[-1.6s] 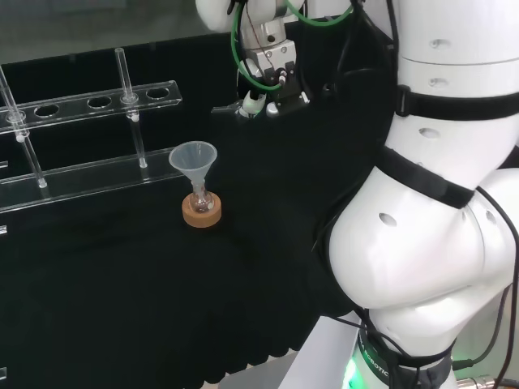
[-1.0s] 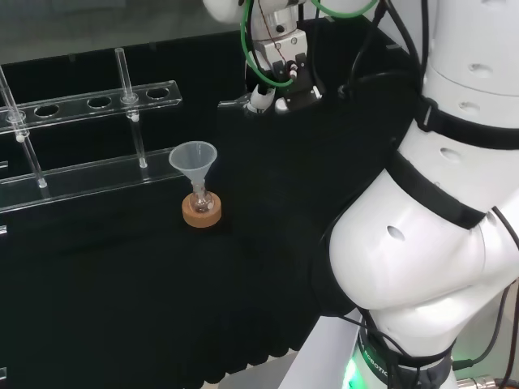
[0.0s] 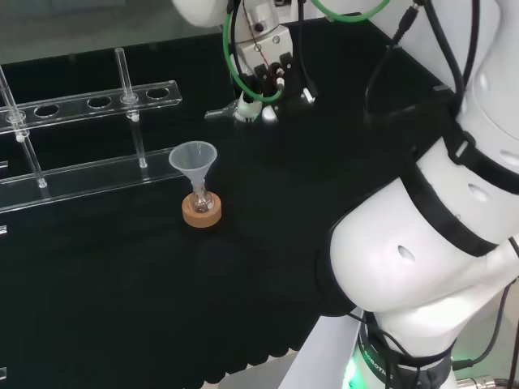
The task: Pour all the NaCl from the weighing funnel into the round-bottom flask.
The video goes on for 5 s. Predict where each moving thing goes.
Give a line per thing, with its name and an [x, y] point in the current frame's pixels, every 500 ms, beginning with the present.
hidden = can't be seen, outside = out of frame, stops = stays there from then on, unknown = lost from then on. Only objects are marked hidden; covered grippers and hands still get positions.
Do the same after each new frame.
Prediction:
glass weighing funnel: [231, 110] [229, 119] [227, 127] [225, 135] [224, 135] [223, 135] [222, 134] stops
robot's hand: [251, 122] [249, 142] [250, 141] [246, 143] [246, 142] [245, 142] [243, 139] stops

